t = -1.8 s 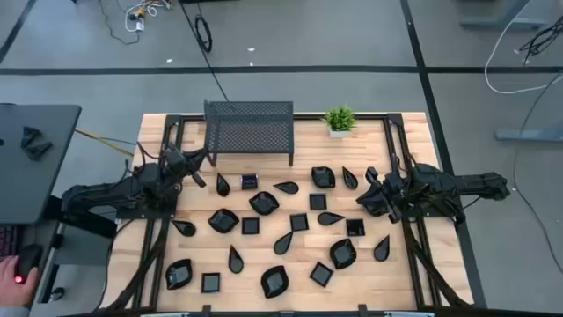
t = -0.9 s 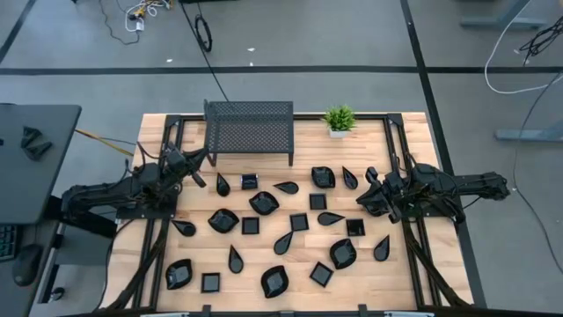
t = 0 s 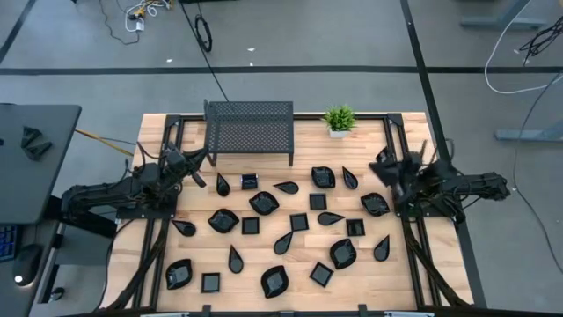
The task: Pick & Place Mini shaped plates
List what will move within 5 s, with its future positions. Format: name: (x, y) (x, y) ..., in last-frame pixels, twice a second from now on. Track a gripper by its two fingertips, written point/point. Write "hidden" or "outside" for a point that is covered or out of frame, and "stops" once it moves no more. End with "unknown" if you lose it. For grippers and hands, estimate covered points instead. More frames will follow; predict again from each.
black leaf-shaped plate: (323, 177) (323, 177) (323, 177) (323, 177) (323, 177) (323, 175) (324, 169) (295, 135) hidden (276, 112) (276, 112)
robot's left gripper: (209, 148)/(209, 149) (209, 148)/(209, 149) (209, 148)/(209, 149) (214, 156)/(215, 157) (216, 160)/(216, 160) stops
robot's right gripper: (369, 165)/(369, 164) (357, 169)/(356, 168) (317, 188)/(317, 186) (324, 194)/(326, 187) (326, 191)/(327, 185) (326, 188)/(326, 187) (329, 184)/(329, 184) (294, 144)/(294, 144) (271, 114)/(271, 114) (277, 120)/(277, 119) (276, 124)/(277, 120)

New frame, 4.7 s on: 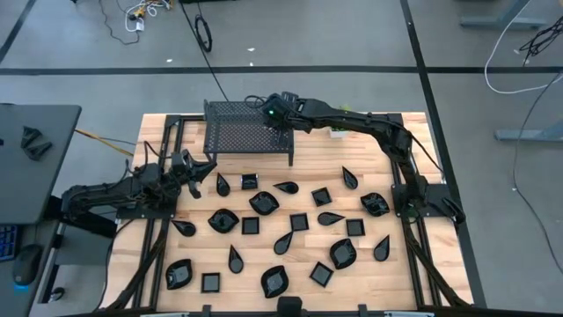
robot's left gripper: (217, 163)/(218, 164) (217, 163)/(218, 164) (218, 166)/(218, 167) (219, 193)/(219, 194) (218, 207)/(218, 210) (213, 198)/(225, 204) (218, 191)/(232, 195) (212, 192)/(226, 196) (215, 188)/(223, 189) (218, 189)/(223, 189) (220, 189)/(221, 189)
robot's right gripper: (277, 121)/(278, 120) (274, 127)/(275, 121) (258, 169)/(259, 160) (261, 220)/(262, 214) (263, 213)/(263, 209) (261, 212)/(261, 208) (260, 213)/(261, 209) (259, 214)/(259, 210) stops

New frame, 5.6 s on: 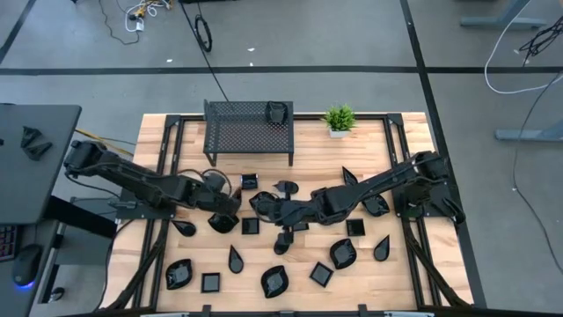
black teardrop-shaped plate: (236, 197) (226, 148) (222, 124) (222, 116) (223, 110) stops
robot's left gripper: (232, 201)/(232, 201) (224, 154)/(224, 154) (212, 116)/(212, 116) (213, 115)/(213, 115) (216, 110)/(217, 110) (219, 109)/(220, 109) (215, 110)/(216, 111) (212, 110)/(216, 111) (206, 109)/(215, 113) (225, 158)/(232, 166) (227, 191)/(232, 199)
robot's right gripper: (266, 213)/(266, 209) (278, 216)/(278, 212) (276, 220)/(276, 216) (272, 220)/(273, 216) (272, 220)/(272, 216) (272, 220)/(272, 216) (272, 220)/(272, 216) (272, 220)/(272, 216) (268, 220)/(268, 216) (263, 215)/(263, 211) (250, 209)/(251, 205)

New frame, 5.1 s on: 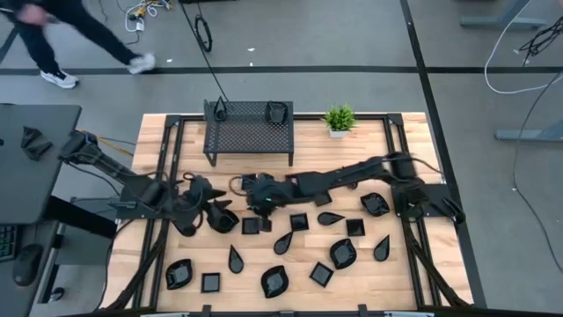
black square plate: (249, 181) hidden hidden hidden hidden hidden hidden hidden (243, 137) (246, 116) (247, 116)
robot's left gripper: (227, 194)/(232, 202) (222, 204)/(226, 213) (220, 205)/(224, 214) (220, 204)/(224, 213) (220, 205)/(224, 214) (221, 205)/(225, 214) (220, 206)/(224, 215) (215, 206)/(219, 216) (212, 199)/(216, 210) (212, 194)/(216, 204) (212, 194)/(217, 205)
robot's right gripper: (248, 207)/(249, 203) (242, 197)/(244, 188) (245, 194)/(246, 187) (249, 190)/(250, 186) (250, 188)/(250, 185) (251, 188)/(251, 187) (245, 194)/(245, 194) (243, 188)/(243, 188) (243, 137)/(243, 137) (247, 121)/(247, 121) (246, 124)/(247, 124)

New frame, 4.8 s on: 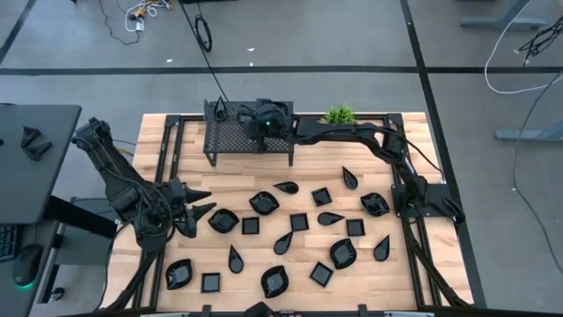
robot's left gripper: (212, 194)/(216, 204) (212, 194)/(217, 205) (212, 195)/(217, 205) (213, 195)/(217, 205) (213, 195)/(217, 205) (216, 186)/(221, 197) (236, 219)/(238, 233) (216, 233)/(219, 244) (223, 225)/(225, 233) (224, 228)/(225, 234) (227, 228)/(227, 236)
robot's right gripper: (247, 123)/(247, 122) (246, 123)/(246, 121) (248, 120)/(250, 112) (242, 129)/(244, 120) (243, 178)/(243, 170) (283, 214)/(283, 213) (298, 217)/(298, 215) (293, 209)/(293, 207) stops

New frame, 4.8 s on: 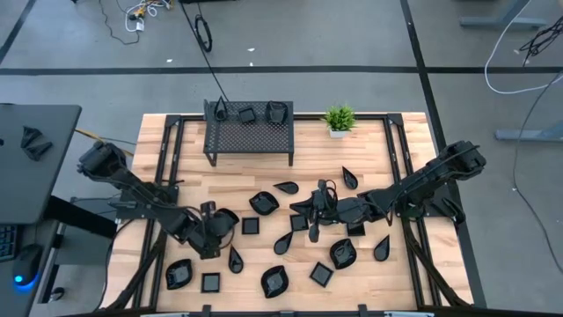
black leaf-shaped plate: (223, 220) (227, 222) (244, 227) (263, 241) (271, 245) (277, 244) (273, 219) (276, 152) (280, 117) (280, 114) (279, 112)
robot's left gripper: (226, 226)/(226, 236) (228, 232)/(228, 232) (243, 230)/(242, 231) (262, 259)/(262, 259) (266, 255)/(265, 256) (271, 248)/(269, 251) (258, 224)/(254, 237) (259, 226)/(258, 237) (264, 207)/(266, 218) (270, 197)/(271, 208) (270, 203)/(271, 214)
robot's right gripper: (290, 207)/(290, 206) (290, 207)/(290, 206) (279, 216)/(279, 214) (286, 245)/(281, 236) (288, 255)/(283, 249) (287, 256)/(286, 255) (287, 239)/(287, 239) (284, 163)/(284, 163) (287, 120)/(287, 120) stops

